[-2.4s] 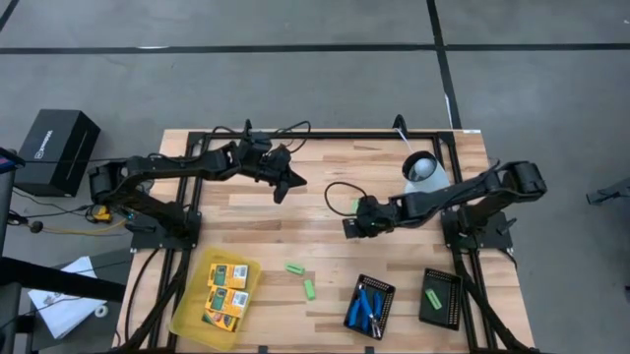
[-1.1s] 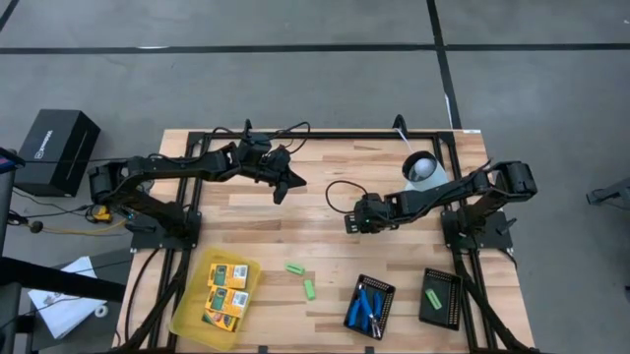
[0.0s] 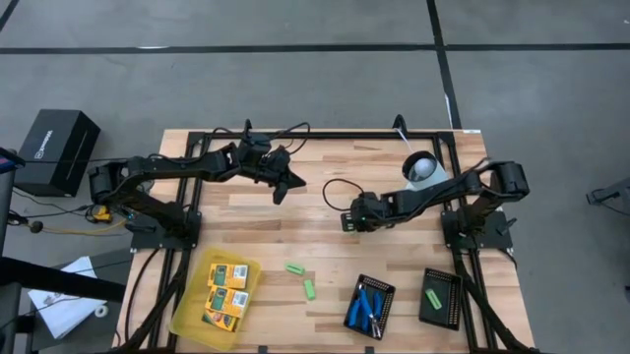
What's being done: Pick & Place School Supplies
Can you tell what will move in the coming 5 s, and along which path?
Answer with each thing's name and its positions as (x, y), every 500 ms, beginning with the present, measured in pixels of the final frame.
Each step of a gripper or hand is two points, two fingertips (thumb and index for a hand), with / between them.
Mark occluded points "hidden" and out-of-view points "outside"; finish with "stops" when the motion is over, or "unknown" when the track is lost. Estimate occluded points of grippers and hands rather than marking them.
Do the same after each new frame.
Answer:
robot's right gripper: (354, 228)/(354, 228) (354, 226)/(354, 226) (354, 222)/(354, 222) (354, 224)/(354, 224) (346, 227)/(346, 227) (346, 218)/(346, 218) (365, 223)/(365, 223) (356, 232)/(356, 232) stops

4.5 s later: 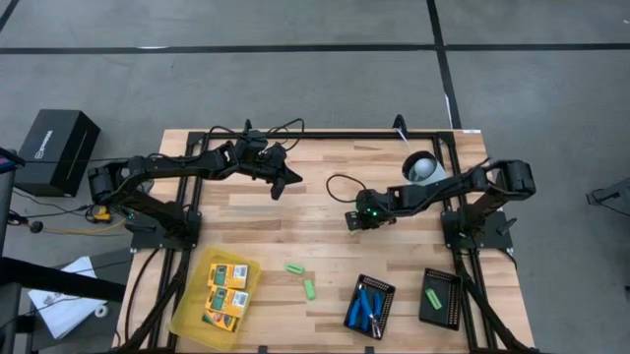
robot's right gripper: (355, 226)/(355, 226) (355, 228)/(355, 228) (357, 231)/(357, 231) (359, 232)/(359, 232) (363, 235)/(363, 235) (366, 252)/(366, 252) (364, 252)/(364, 252) (371, 210)/(376, 203) (373, 214)/(372, 205) (360, 219)/(355, 210) (361, 231)/(355, 224)

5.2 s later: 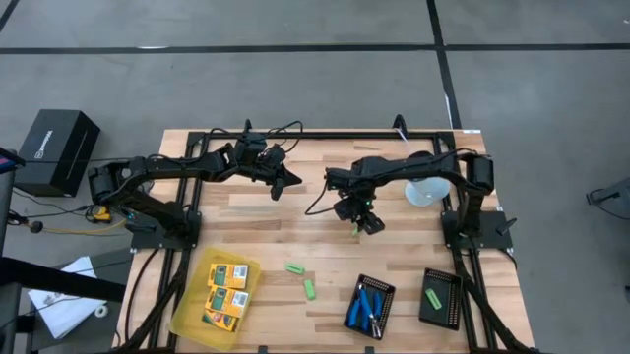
robot's right gripper: (358, 231)/(353, 223) (368, 238)/(363, 231) (370, 236)/(366, 229) (360, 231)/(356, 224) (359, 233)/(355, 226) (357, 234)/(353, 227) (359, 235)/(356, 231) (367, 229)/(367, 228) (380, 233)/(380, 232) (407, 289)/(408, 288) (425, 301)/(426, 301)

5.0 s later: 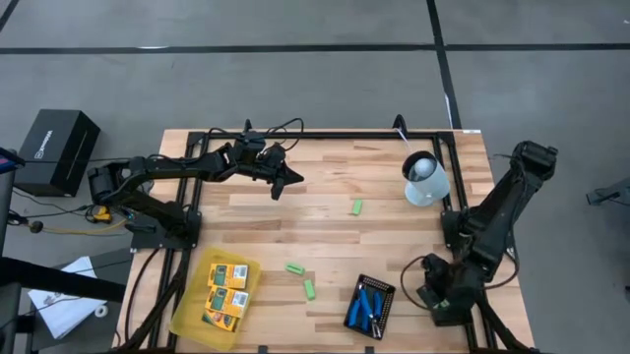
robot's left gripper: (304, 179)/(304, 179) (304, 179)/(304, 179) (304, 179)/(304, 179) (304, 179)/(304, 179) (304, 179)/(304, 179) (304, 177)/(304, 177) (321, 190)/(321, 190) (358, 197)/(358, 197) (358, 207)/(358, 207) (355, 200)/(355, 200) (353, 208)/(353, 208)
robot's right gripper: (425, 301)/(426, 301) (437, 287)/(438, 287) (444, 293)/(445, 292) (437, 297)/(444, 293) (431, 293)/(442, 287) (410, 257)/(416, 255) (389, 193)/(394, 193) (385, 160)/(387, 159) (385, 155)/(385, 155) stops

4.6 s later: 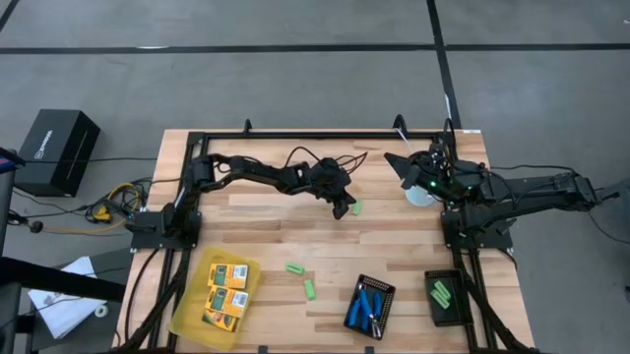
robot's left gripper: (355, 201)/(355, 201) (353, 208)/(353, 208) (356, 204)/(356, 204) (356, 203)/(356, 203) (357, 205)/(357, 205) (355, 209)/(355, 209) (350, 212)/(350, 212) (348, 213)/(348, 213) (346, 212)/(346, 212) (345, 212)/(345, 212) (345, 200)/(345, 200)

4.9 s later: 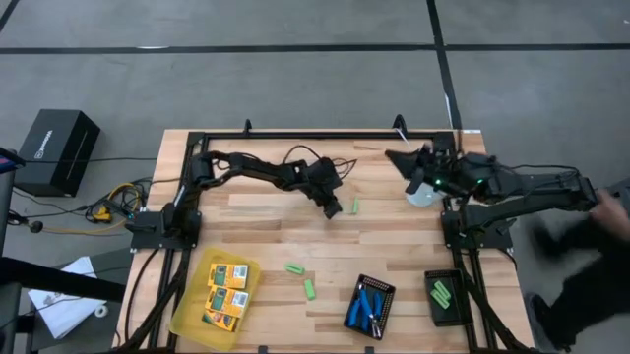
human hand: (602, 194)/(593, 205) (499, 136)/(495, 145) (395, 79)/(398, 85) (291, 22)/(300, 25) (161, 20)/(169, 28) (151, 21)/(159, 26) (125, 19)/(136, 24) outside outside outside outside
robot's left gripper: (342, 209)/(342, 209) (322, 127)/(322, 127) (255, 110)/(255, 110) (248, 122)/(247, 124) (248, 121)/(248, 124) (249, 122)/(249, 125) stops
robot's right gripper: (385, 153)/(385, 153) (370, 153)/(372, 152) (335, 189)/(343, 189) (332, 210)/(344, 209) (352, 194)/(366, 193) (347, 204)/(361, 202) (346, 205)/(359, 204) (351, 208)/(364, 207) (349, 204)/(358, 203) (352, 209)/(360, 208) (356, 208)/(357, 208)

